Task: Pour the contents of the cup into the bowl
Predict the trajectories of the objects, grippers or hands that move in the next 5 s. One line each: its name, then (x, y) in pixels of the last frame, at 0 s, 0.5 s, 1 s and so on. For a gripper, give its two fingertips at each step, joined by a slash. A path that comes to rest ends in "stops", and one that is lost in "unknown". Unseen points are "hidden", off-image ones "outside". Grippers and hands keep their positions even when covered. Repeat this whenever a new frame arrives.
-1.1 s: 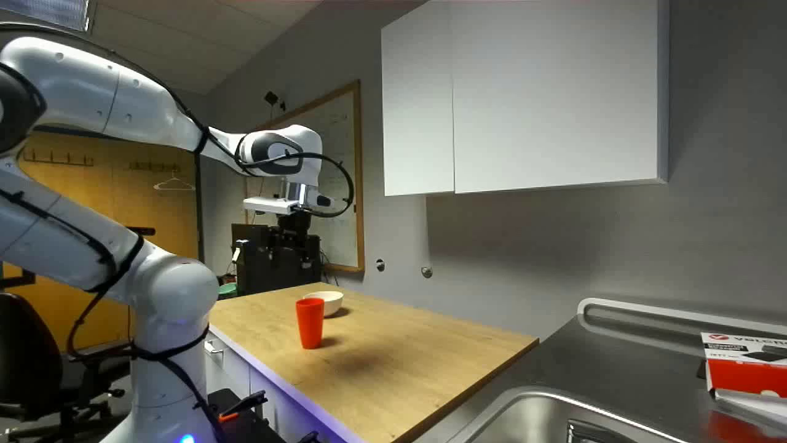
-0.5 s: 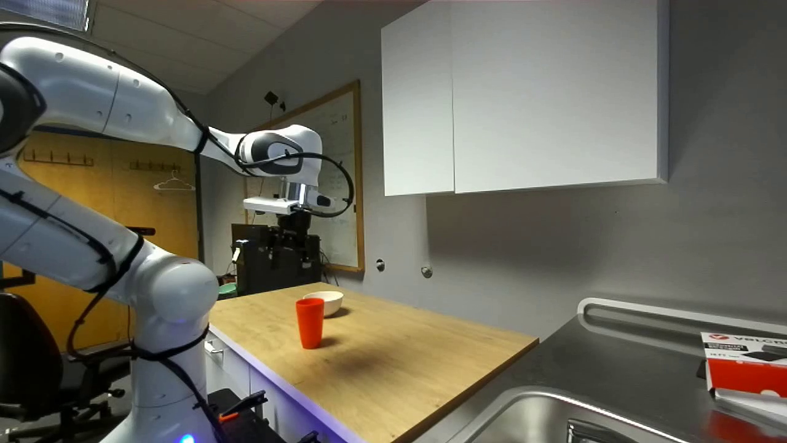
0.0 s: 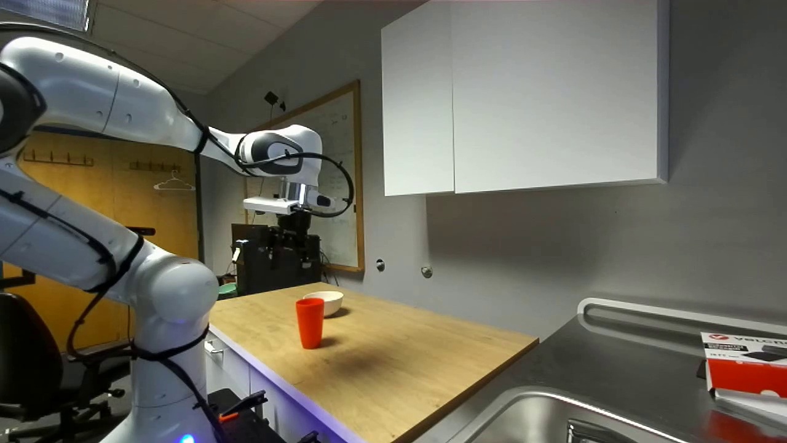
red plastic cup: (310, 322) (310, 322) (310, 322) (310, 322) (310, 322) (310, 322) (311, 320) (311, 316) (312, 300) (316, 287) (322, 282)
gripper: (302, 277)/(276, 270) (302, 279)/(277, 272) (312, 290)/(288, 283) (317, 301)/(297, 292) (324, 309)/(306, 301) (325, 319)/(314, 314) (320, 320)/(319, 319) (319, 310)/(318, 310) (316, 292)/(315, 292) (324, 278)/(324, 278) (331, 274)/(330, 274)

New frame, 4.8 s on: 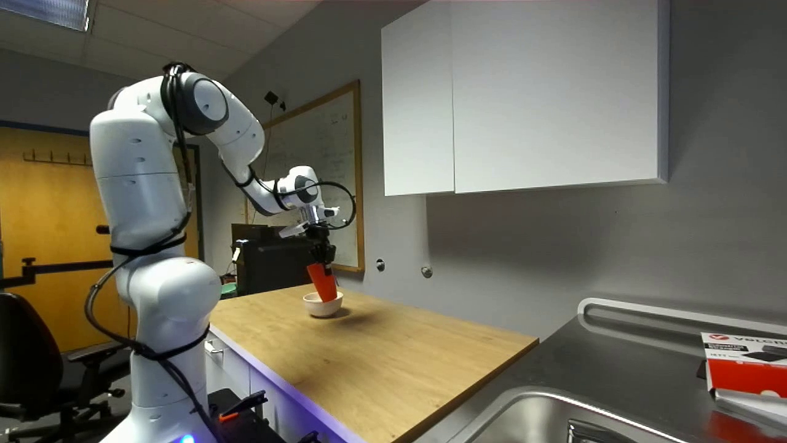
red plastic cup: (322, 282) (321, 283) (327, 282) (332, 281) (335, 279) (338, 275) (334, 277) (328, 274) stops
gripper: (330, 274)/(329, 274) (328, 275)/(328, 275) (331, 271)/(330, 272) (333, 270)/(333, 271) (334, 266)/(334, 267) (336, 263)/(336, 264) (329, 266)/(329, 267) (322, 263)/(322, 264) stops

